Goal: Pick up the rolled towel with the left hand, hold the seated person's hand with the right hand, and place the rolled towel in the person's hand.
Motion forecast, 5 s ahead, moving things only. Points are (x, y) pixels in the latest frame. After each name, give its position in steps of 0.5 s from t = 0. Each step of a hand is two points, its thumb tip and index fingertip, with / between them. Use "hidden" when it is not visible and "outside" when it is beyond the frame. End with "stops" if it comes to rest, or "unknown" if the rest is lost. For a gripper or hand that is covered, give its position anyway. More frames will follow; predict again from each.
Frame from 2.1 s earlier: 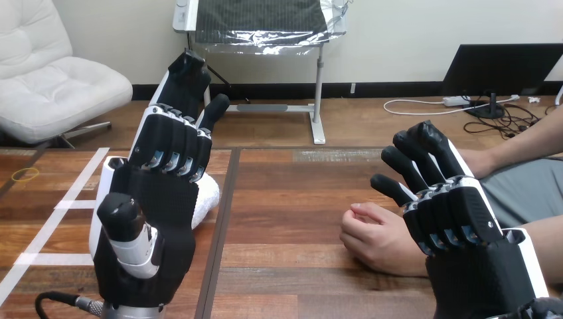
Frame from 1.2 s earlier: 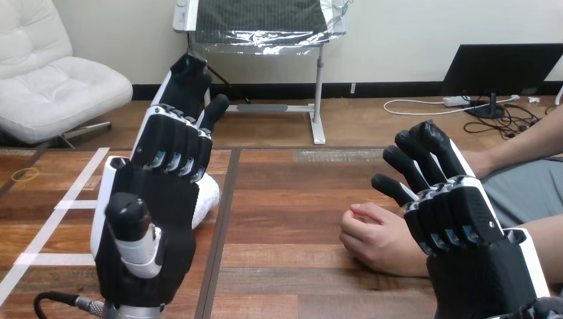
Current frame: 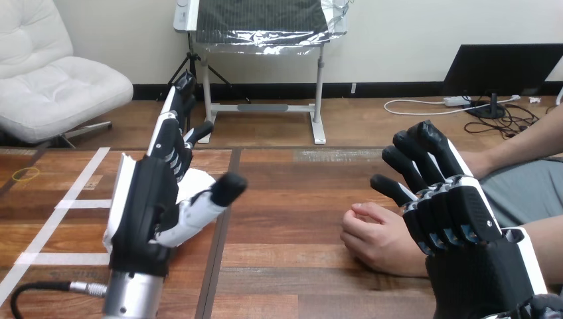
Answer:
left robot hand: (242, 181)/(187, 74) (268, 186)/(191, 75) (266, 196)/(192, 90) (252, 205)/(184, 113) (238, 209)/(171, 127) (224, 214)/(155, 138) (210, 220)/(140, 148) (201, 227)/(128, 160) (197, 232)/(124, 170) (203, 229)/(131, 169) (211, 225)/(142, 165)

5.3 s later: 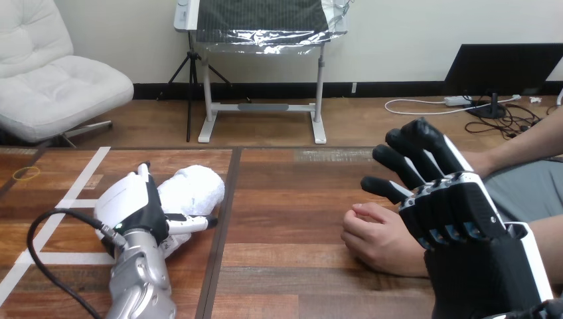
rolled white towel: (172, 212) (173, 211) (178, 211) (183, 211) (186, 213) (190, 215) (197, 218) (205, 229) (217, 236) (227, 216) (229, 176)
left robot hand: (216, 222)/(148, 163) (218, 223)/(152, 169) (214, 228)/(158, 178) (210, 234)/(165, 185) (208, 239)/(170, 189) (211, 240)/(173, 188) (221, 243)/(178, 189) (226, 248)/(186, 198) (240, 249)/(202, 208) (254, 231)/(210, 191) (263, 194)/(211, 152)
right robot hand: (540, 312)/(412, 122) (544, 312)/(414, 120) (547, 311)/(417, 118) (548, 310)/(418, 117) (548, 310)/(418, 116) (548, 310)/(418, 116) (547, 310)/(416, 117) (538, 304)/(411, 122) (483, 280)/(402, 135) (444, 257)/(408, 146) (436, 234)/(437, 134)

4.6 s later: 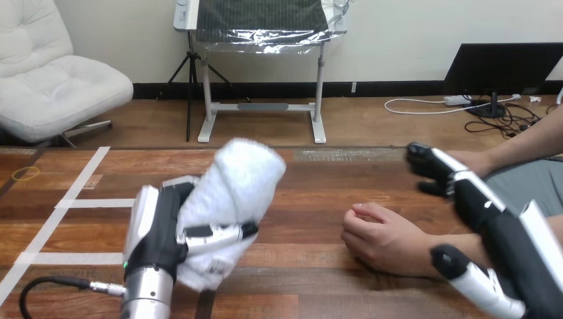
rolled white towel: (229, 212) (229, 167) (230, 122) (233, 113) (235, 109) stops
left robot hand: (257, 227)/(212, 188) (264, 186)/(210, 144) (274, 147)/(207, 97) (280, 141)/(205, 88) (283, 138)/(205, 85) (283, 137)/(204, 84) stops
right robot hand: (436, 252)/(409, 148) (436, 230)/(443, 130) (447, 211)/(464, 114) (445, 229)/(461, 127) (449, 241)/(457, 137) (449, 252)/(442, 152) (448, 260)/(435, 168) (448, 273)/(429, 187) (448, 281)/(425, 200) (448, 285)/(425, 209) (447, 288)/(425, 214)

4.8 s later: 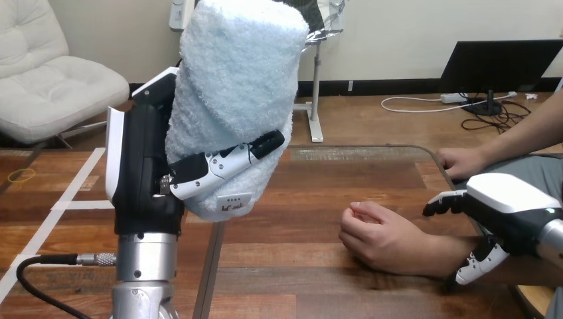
rolled white towel: (233, 106) (233, 105) (232, 105) (226, 103) (221, 102) (216, 100) (216, 100) (214, 100) (211, 99) (207, 98) (204, 97)
left robot hand: (283, 136)/(201, 82) (283, 135)/(201, 81) (282, 134)/(200, 80) (277, 132)/(194, 78) (272, 130)/(188, 76) (267, 128)/(183, 75) (267, 128)/(182, 75) (266, 127)/(181, 75) (263, 125)/(177, 74) (260, 123)/(173, 73) (258, 122)/(170, 70)
right robot hand: (446, 287)/(424, 213) (448, 289)/(427, 216) (450, 291)/(431, 219) (453, 291)/(434, 221) (455, 291)/(438, 222) (457, 291)/(441, 224) (454, 289)/(440, 224) (442, 284)/(437, 224) (429, 278)/(435, 224) (424, 277)/(432, 226) (424, 279)/(432, 229)
human hand on the left: (351, 205)/(348, 215) (351, 205)/(349, 215) (352, 205)/(351, 215) (354, 204)/(353, 213) (356, 203)/(355, 212) (358, 203)/(357, 211) stops

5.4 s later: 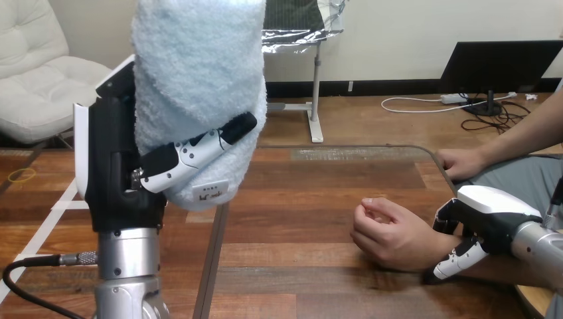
rolled white towel: (199, 92) (191, 87) (187, 85) (187, 85) (187, 85) (187, 85) (188, 87) (189, 89) (194, 94) (200, 100) (213, 106)
left robot hand: (254, 118)/(165, 65) (248, 114)/(157, 61) (245, 113)/(153, 60) (245, 113)/(153, 60) (245, 113)/(153, 60) (245, 113)/(153, 61) (245, 114)/(154, 62) (245, 116)/(156, 66) (248, 119)/(161, 71) (252, 122)/(169, 76) (261, 128)/(183, 85)
right robot hand: (425, 280)/(435, 231) (428, 283)/(438, 233) (432, 285)/(438, 232) (437, 286)/(438, 231) (441, 288)/(439, 231) (445, 291)/(440, 232) (445, 292)/(440, 231) (443, 292)/(439, 230) (440, 283)/(438, 222) (438, 271)/(437, 209) (435, 252)/(438, 188)
human hand on the left: (362, 201)/(361, 210) (363, 201)/(361, 210) (362, 201)/(360, 210) (361, 200)/(359, 209) (360, 202)/(358, 210) (359, 204)/(357, 211) (359, 204)/(356, 211) (358, 204)/(355, 211) (356, 196)/(353, 203) (354, 185)/(348, 191) (351, 164)/(337, 173)

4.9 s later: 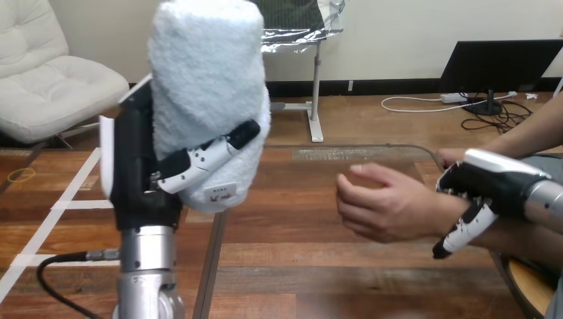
rolled white towel: (209, 105) (227, 113) (242, 133) (258, 156) (268, 177) (277, 184) (287, 187) (294, 189) (297, 189) (301, 188) (304, 185)
left robot hand: (259, 126)/(179, 83) (271, 135)/(199, 92) (281, 152)/(219, 109) (292, 175)/(239, 132) (300, 194)/(251, 153) (309, 201)/(261, 159) (319, 206)/(271, 161) (327, 210)/(280, 163) (330, 209)/(283, 163) (333, 208)/(287, 163) (336, 204)/(290, 161)
right robot hand: (435, 256)/(438, 191) (434, 240)/(437, 173) (432, 229)/(438, 158) (428, 219)/(435, 146) (424, 210)/(430, 136) (417, 205)/(421, 131) (409, 201)/(412, 127) (403, 198)/(404, 124) stops
human hand on the left: (350, 168)/(340, 175) (354, 145)/(329, 163) (359, 126)/(333, 148) (355, 112)/(334, 136) (343, 103)/(326, 121) (336, 107)/(315, 115) (331, 114)/(304, 111) (327, 119)/(295, 108) (328, 119)/(297, 108) (328, 118)/(299, 108) (330, 117)/(303, 106)

